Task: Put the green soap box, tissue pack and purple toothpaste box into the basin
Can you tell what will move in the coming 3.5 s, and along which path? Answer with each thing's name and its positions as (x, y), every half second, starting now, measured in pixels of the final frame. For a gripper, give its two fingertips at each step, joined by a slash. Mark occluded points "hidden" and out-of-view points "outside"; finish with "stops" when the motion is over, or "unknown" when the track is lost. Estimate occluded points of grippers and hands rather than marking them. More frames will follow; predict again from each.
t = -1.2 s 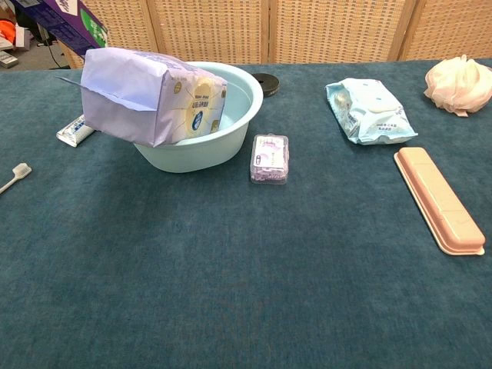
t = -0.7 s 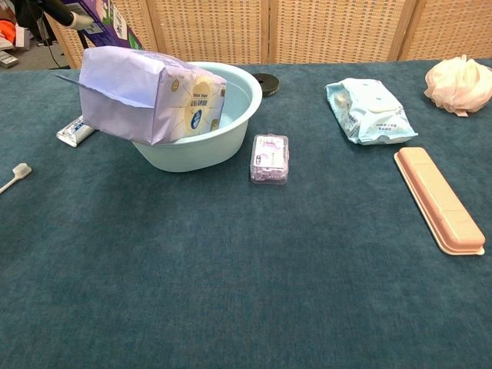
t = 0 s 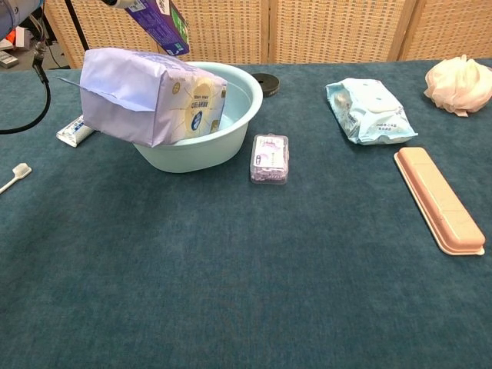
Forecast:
purple toothpaste box: (152, 12) (143, 42) (129, 61) (128, 78) stops
left gripper: (135, 2)/(145, 0) (138, 50)/(144, 38) (132, 52)/(143, 48) (112, 20)/(108, 17) outside outside outside outside

